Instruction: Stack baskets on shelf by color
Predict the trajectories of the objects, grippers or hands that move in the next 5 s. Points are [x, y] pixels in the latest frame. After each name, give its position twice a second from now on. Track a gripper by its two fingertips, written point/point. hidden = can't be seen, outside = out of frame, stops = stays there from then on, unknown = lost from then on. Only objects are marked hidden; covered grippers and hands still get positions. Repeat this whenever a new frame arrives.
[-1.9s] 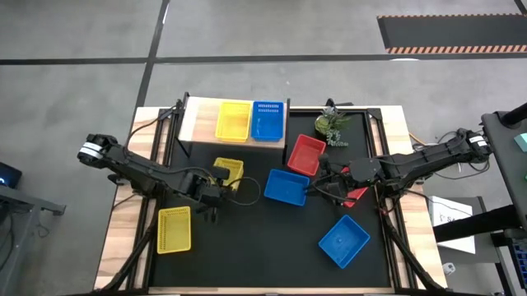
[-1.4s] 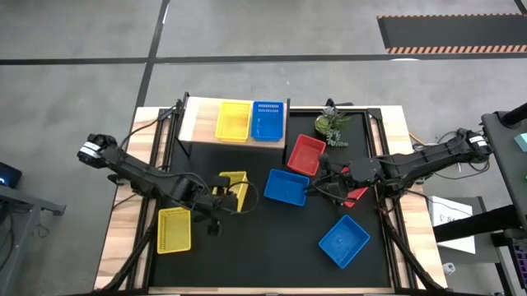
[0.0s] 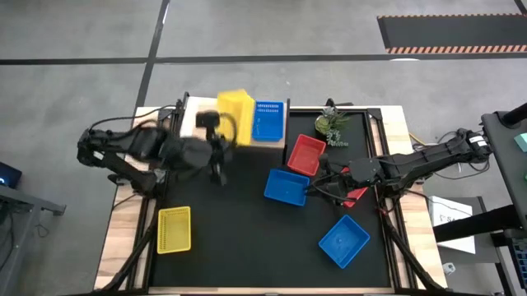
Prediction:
left gripper: [228, 138]/[231, 140] [232, 126]/[235, 127] [232, 126]/[235, 126] [232, 130]/[235, 131] [232, 133]/[236, 135] [230, 132]/[240, 140] [244, 139]/[254, 154] [245, 190]/[243, 210] [240, 196]/[235, 210] [241, 200]/[238, 210] [221, 215]/[219, 221]
right gripper: [306, 187]/[306, 193] [306, 187]/[306, 193] [306, 187]/[305, 194] [306, 187]/[305, 194] [306, 187]/[305, 194] [306, 187]/[305, 194] [306, 187]/[305, 194] [301, 188]/[301, 196] [292, 191]/[293, 198] [275, 191]/[278, 200] [272, 189]/[276, 199]

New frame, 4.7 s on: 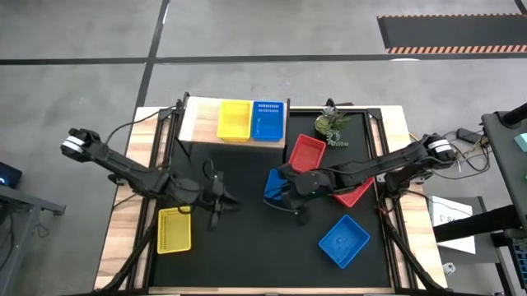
blue plastic basket: [287, 187] [287, 187] [287, 187] [287, 187] [287, 187] [289, 187] [289, 187] [288, 188] [287, 188] [283, 190] [264, 196]
left gripper: [241, 202]/[239, 210] [208, 224]/[205, 228] [186, 233]/[183, 236] [222, 219]/[220, 224] [259, 206]/[257, 213] [281, 189]/[281, 201] [284, 187]/[283, 200] [284, 190]/[282, 201] [282, 194]/[281, 201] [278, 198]/[277, 202] [261, 204]/[260, 208]
right gripper: [268, 191]/[272, 201] [275, 188]/[279, 198] [278, 189]/[282, 198] [283, 193]/[287, 201] [288, 197]/[292, 205] [302, 199]/[306, 210] [306, 198]/[310, 214] [306, 199]/[310, 219] [304, 199]/[309, 219] [302, 199]/[306, 219] [299, 200]/[303, 221]

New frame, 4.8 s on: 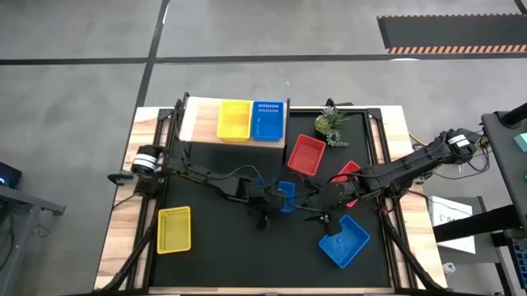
blue plastic basket: [273, 195] [250, 197] [248, 197] [247, 197] [246, 197] [245, 197] [245, 197] [252, 193] [261, 213] [281, 209] [287, 161]
left gripper: [269, 203]/[268, 207] [249, 206]/[248, 210] [247, 202]/[245, 210] [259, 194]/[253, 205] [265, 193]/[257, 204] [267, 198]/[256, 205] [265, 201]/[260, 204] [265, 203]/[262, 206] [261, 228]/[259, 231] [268, 227]/[270, 230] [276, 182]/[279, 184]
right gripper: [300, 200]/[304, 220] [297, 201]/[301, 221] [297, 201]/[301, 221] [308, 193]/[311, 213] [317, 187]/[318, 204] [324, 183]/[322, 194] stops

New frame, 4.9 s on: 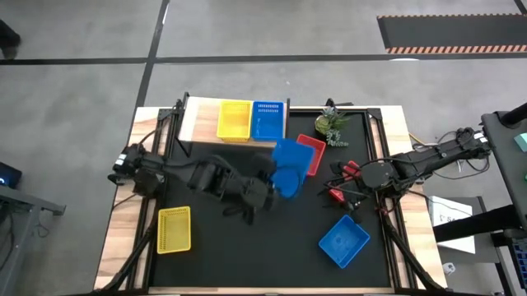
blue plastic basket: [289, 168] [278, 136] [268, 111] [268, 114] [268, 114] [268, 116] [268, 121] stops
left gripper: [278, 188]/[281, 191] [270, 154]/[273, 156] [264, 128]/[268, 130] [264, 131]/[268, 132] [264, 131]/[268, 132] [264, 132]/[268, 134] [264, 135]/[268, 137] [265, 145]/[269, 154] [268, 155]/[271, 171] [261, 168]/[262, 182] [254, 181]/[253, 193]
right gripper: [322, 183]/[318, 195] [322, 183]/[318, 195] [322, 183]/[318, 195] [322, 183]/[318, 195] [322, 183]/[318, 195] [322, 183]/[318, 195] [322, 183]/[318, 195] [322, 183]/[318, 195] [322, 183]/[318, 195] [312, 177]/[309, 192] [301, 171]/[300, 189]

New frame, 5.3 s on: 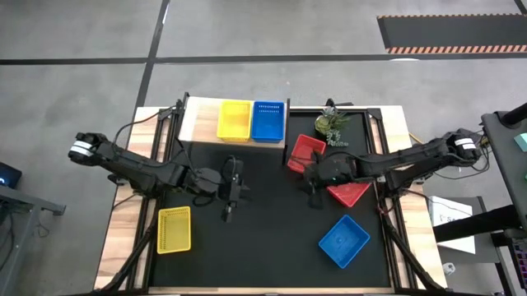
red plastic basket: [306, 155] [306, 155] [306, 155] [304, 157] [291, 169] [278, 182] [270, 186] [263, 188] stops
left gripper: [249, 188]/[248, 200] [249, 187]/[248, 198] [249, 187]/[247, 196] [249, 186]/[247, 195] [249, 187]/[247, 197] [249, 188]/[247, 199] [248, 191]/[246, 201] [247, 194]/[245, 204] [250, 197]/[248, 207] [260, 199]/[258, 212] [267, 200]/[265, 216]
right gripper: [295, 167]/[295, 187] [297, 167]/[297, 182] [299, 168]/[300, 177] [298, 170]/[299, 175] [288, 183]/[289, 187] [278, 196]/[279, 200] [272, 198]/[274, 205] [267, 197]/[270, 208] [274, 192]/[277, 207] [287, 183]/[288, 198] [298, 177]/[298, 191]

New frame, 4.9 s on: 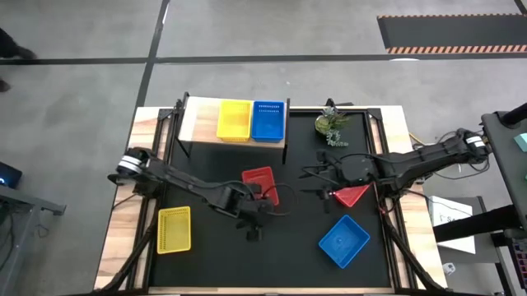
red plastic basket: [260, 188] [260, 188] [260, 188] [260, 188] [260, 187] [261, 185] [256, 180] [235, 146] [203, 109] [200, 111] [202, 115]
left gripper: [268, 201]/[265, 216] [266, 199]/[264, 214] [265, 197]/[263, 211] [263, 199]/[262, 208] [261, 201]/[261, 206] [258, 200]/[259, 204] [249, 196]/[251, 199] [224, 165]/[227, 168] [198, 128]/[201, 130] stops

